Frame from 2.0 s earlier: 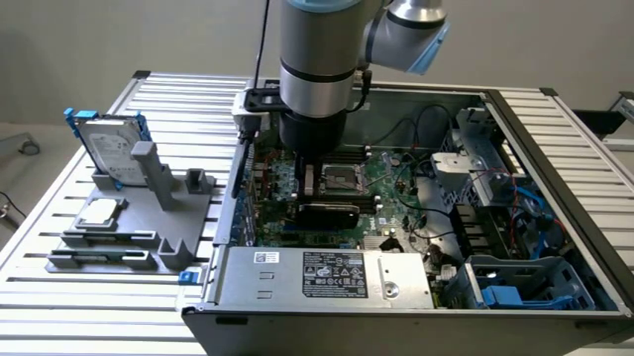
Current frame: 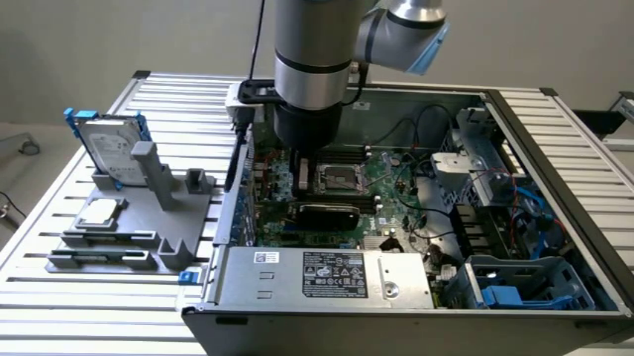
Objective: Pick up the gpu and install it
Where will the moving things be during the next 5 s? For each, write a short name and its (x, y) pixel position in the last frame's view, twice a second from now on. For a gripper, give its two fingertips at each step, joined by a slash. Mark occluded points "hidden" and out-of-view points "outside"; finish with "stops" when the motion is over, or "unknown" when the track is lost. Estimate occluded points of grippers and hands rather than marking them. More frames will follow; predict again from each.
gripper: (300, 193)/(300, 193) (292, 191)/(292, 192) (284, 191)/(284, 191) (277, 191)/(277, 191) (272, 191)/(272, 191) (271, 191)/(271, 191) (269, 194)/(269, 194) (267, 193)/(267, 193) (265, 189)/(265, 190) stops

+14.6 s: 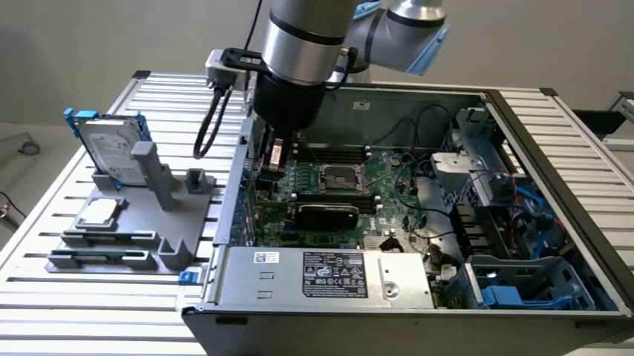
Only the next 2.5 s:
gripper: (264, 186)/(264, 186) (270, 185)/(270, 186) (277, 186)/(277, 186) (286, 186)/(286, 186) (296, 186)/(296, 186) (296, 186)/(296, 186)

